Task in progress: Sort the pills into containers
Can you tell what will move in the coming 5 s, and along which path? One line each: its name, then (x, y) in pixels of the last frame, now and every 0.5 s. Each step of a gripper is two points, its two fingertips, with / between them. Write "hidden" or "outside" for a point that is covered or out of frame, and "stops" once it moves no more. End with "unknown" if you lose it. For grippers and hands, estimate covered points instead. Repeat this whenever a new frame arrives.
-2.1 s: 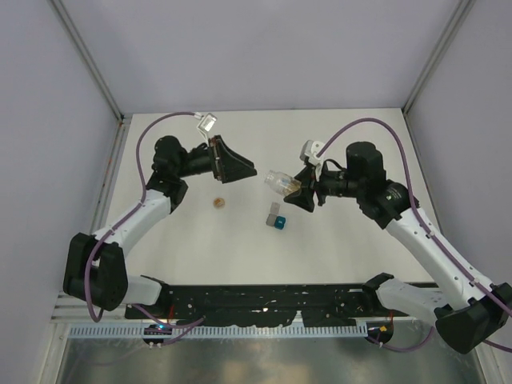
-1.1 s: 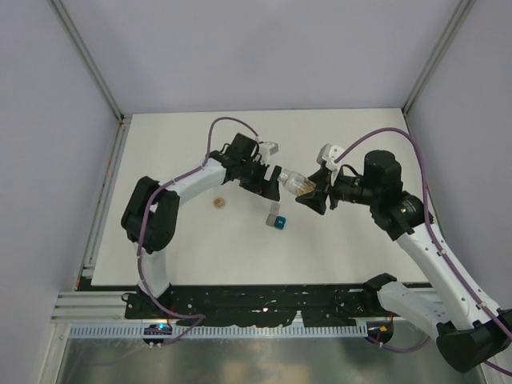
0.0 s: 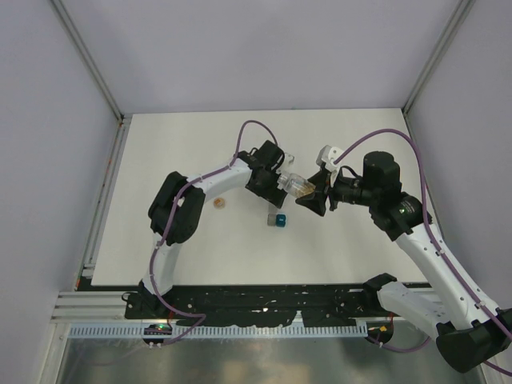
clear pill bottle: (298, 186) (298, 186) (298, 187) (298, 188) (297, 191) (296, 199) (295, 208) (289, 217) (284, 222) (280, 221) (278, 219)
robot's left gripper: (262, 195)/(281, 207) (259, 195)/(279, 207) (255, 196)/(275, 209) (250, 197)/(270, 209) (248, 196)/(268, 209) (244, 189)/(265, 201) (228, 168)/(251, 178) (223, 167)/(246, 177) stops
robot's right gripper: (297, 199)/(304, 183) (297, 200)/(304, 184) (297, 201)/(304, 185) (297, 202)/(304, 186) (297, 202)/(304, 185) (299, 211)/(305, 195) (299, 220)/(305, 207) (294, 229)/(300, 217) (290, 235)/(296, 223) (286, 232)/(292, 220) (285, 230)/(291, 218)

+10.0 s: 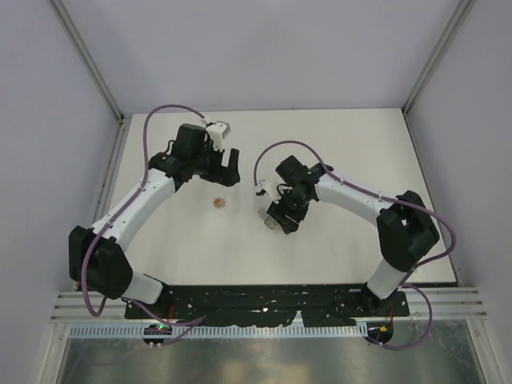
clear pill bottle: (276, 220) (278, 220) (279, 219) (282, 216) (277, 197) (273, 189) (270, 188) (269, 189) (270, 189) (272, 189) (283, 192)
robot's left gripper: (216, 171)/(239, 178) (215, 171)/(239, 178) (217, 172)/(239, 180) (225, 175)/(245, 183) (235, 176)/(250, 185) (239, 177)/(254, 184) (250, 179)/(262, 185) (251, 179)/(263, 186) (251, 179)/(263, 187) (239, 174)/(255, 184) (213, 186)/(235, 195)
robot's right gripper: (286, 232)/(292, 220) (286, 231)/(292, 218) (287, 230)/(293, 217) (286, 228)/(292, 214) (281, 212)/(288, 196) (275, 202)/(282, 185) (272, 203)/(278, 187) (271, 204)/(276, 188) (270, 205)/(276, 189) (272, 205)/(278, 188) (285, 209)/(291, 193)

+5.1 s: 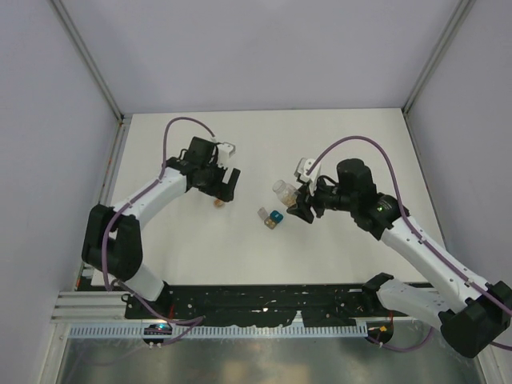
clear pill bottle: (286, 193) (293, 194) (293, 194) (294, 194) (294, 194) (291, 195) (287, 196) (276, 202) (270, 206) stops
round orange bottle cap: (218, 202) (218, 202) (218, 202) (218, 202) (219, 202) (227, 199) (241, 193) (252, 194) (254, 197) (255, 200) (255, 202)
robot's left gripper: (210, 188)/(233, 198) (208, 191)/(230, 200) (211, 198)/(230, 207) (214, 199)/(229, 206) (215, 202)/(227, 207) (217, 202)/(226, 207) (233, 190)/(241, 196) (252, 193)/(253, 200) (254, 194)/(255, 200) (254, 197)/(255, 204) (254, 199)/(255, 207)
robot's right gripper: (288, 209)/(295, 193) (294, 210)/(301, 195) (294, 210)/(301, 196) (295, 210)/(301, 195) (295, 210)/(301, 195) (295, 210)/(302, 195) (293, 211)/(299, 196) (281, 220)/(282, 203) (276, 225)/(275, 207) stops

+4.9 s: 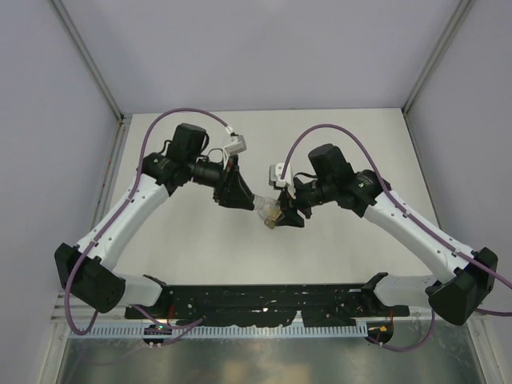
clear pill bottle: (268, 208) (270, 209) (270, 210) (271, 213) (271, 218) (269, 221) (273, 209) (271, 210) (267, 214) (261, 209) (263, 203)
round orange bottle cap: (254, 202) (257, 202) (258, 204) (258, 206) (256, 211) (254, 216) (259, 203) (258, 204) (253, 208) (248, 203) (251, 197)
robot's left gripper: (254, 199)/(255, 207) (256, 200)/(258, 208) (258, 201)/(260, 210) (259, 203)/(261, 213) (257, 215)/(257, 225) (256, 215)/(257, 226) (261, 201)/(262, 211) (261, 201)/(262, 211) (257, 205)/(257, 218) (253, 191)/(257, 220) (244, 178)/(254, 205)
robot's right gripper: (276, 223)/(276, 206) (275, 223)/(275, 206) (276, 225)/(276, 208) (277, 228)/(277, 211) (277, 237)/(276, 222) (277, 237)/(274, 223) (277, 226)/(278, 209) (277, 227)/(277, 211) (274, 232)/(271, 217) (267, 224)/(265, 208) (269, 219)/(269, 203)

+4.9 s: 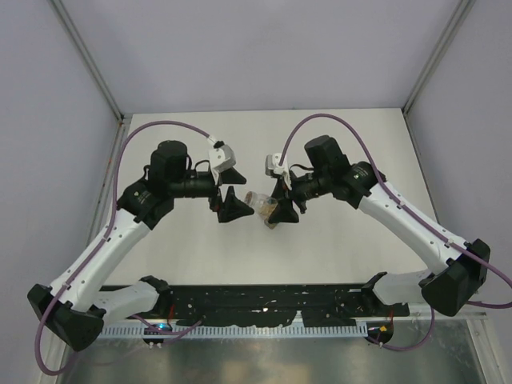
clear pill bottle: (263, 205) (263, 195) (264, 188) (265, 190) (266, 201) (263, 211) (259, 206) (258, 200) (259, 193) stops
round orange bottle cap: (250, 198) (252, 190) (254, 183) (254, 184) (255, 194) (249, 205) (247, 200) (247, 195) (249, 189) stops
robot's left gripper: (246, 182)/(254, 210) (244, 171)/(258, 185) (250, 179)/(260, 184) (253, 181)/(258, 184) (254, 194)/(257, 201) (252, 199)/(254, 219) (242, 183)/(251, 203) (242, 179)/(254, 186) (246, 177)/(256, 177) (247, 179)/(255, 180) (253, 183)/(256, 184)
robot's right gripper: (269, 220)/(268, 204) (268, 213)/(271, 195) (269, 203)/(273, 186) (268, 204)/(273, 186) (270, 218)/(272, 200) (268, 227)/(267, 211) (266, 221)/(266, 204) (266, 211)/(269, 194) (267, 206)/(272, 188) stops

